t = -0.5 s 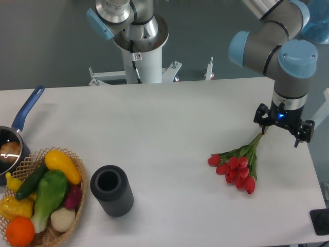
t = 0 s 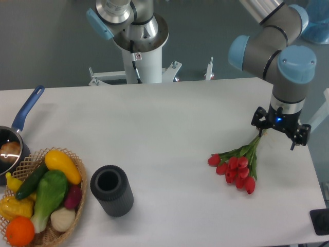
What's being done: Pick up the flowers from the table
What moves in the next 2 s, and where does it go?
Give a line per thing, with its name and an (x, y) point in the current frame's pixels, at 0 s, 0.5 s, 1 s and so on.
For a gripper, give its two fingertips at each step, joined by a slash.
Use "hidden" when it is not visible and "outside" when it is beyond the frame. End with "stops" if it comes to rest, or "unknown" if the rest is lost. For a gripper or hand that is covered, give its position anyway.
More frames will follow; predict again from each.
black gripper: (260, 137)/(292, 150) (253, 139)/(283, 152) (252, 143)/(274, 152) (251, 146)/(265, 152) (250, 149)/(256, 151)

